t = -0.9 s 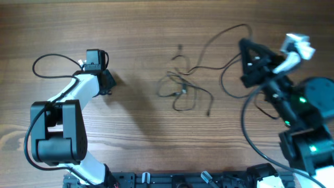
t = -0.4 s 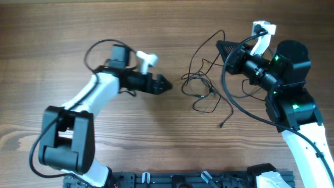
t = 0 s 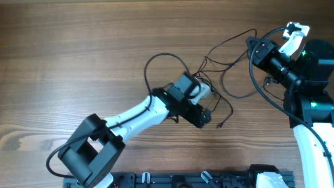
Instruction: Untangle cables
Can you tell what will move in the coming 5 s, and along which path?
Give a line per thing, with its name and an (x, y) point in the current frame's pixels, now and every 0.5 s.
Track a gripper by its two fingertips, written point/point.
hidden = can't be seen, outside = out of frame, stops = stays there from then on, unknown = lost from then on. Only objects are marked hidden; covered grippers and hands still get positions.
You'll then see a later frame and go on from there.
short thin black cable: (208, 97) (178, 88) (136, 89) (127, 85) (131, 78) (134, 75) (136, 75) (138, 72) (141, 67) (153, 49) (173, 74)
long black cable: (240, 69) (238, 62) (251, 62) (248, 71) (238, 82) (235, 85) (235, 85) (235, 85) (236, 85) (244, 84) (244, 84)
robot's left gripper: (193, 108)/(210, 120) (199, 107)/(199, 107) (128, 92)/(129, 92) (144, 88)/(144, 88) (149, 66)/(149, 66) (124, 72)/(140, 62) (119, 82)/(128, 79) (127, 81)/(127, 81) (128, 79)/(128, 79) (148, 12)/(148, 12) (168, 71)/(189, 72)
robot's right gripper: (248, 39)/(248, 39) (249, 37)/(249, 37) (287, 7)/(287, 7) (248, 77)/(263, 92) (210, 77)/(226, 84) (170, 77)/(189, 78) (179, 90)/(195, 92) (219, 94)/(219, 94) (187, 100)/(187, 100) (221, 97)/(221, 97) (221, 62)/(230, 68)

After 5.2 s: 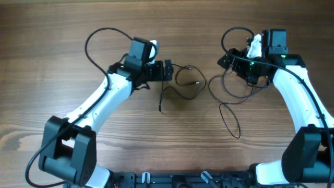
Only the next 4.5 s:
robot's left gripper: (151, 70)/(174, 70) (141, 72)/(165, 72) (103, 86)/(134, 88) (79, 91)/(108, 94) (94, 100)/(119, 99) stops
robot's right gripper: (219, 62)/(238, 73) (220, 62)/(238, 72) (220, 61)/(239, 72) (220, 61)/(239, 72) (220, 61)/(239, 72) (221, 60)/(240, 71) (263, 72)/(292, 71) (267, 128)/(316, 109) (235, 96)/(264, 90) (236, 97)/(263, 94)

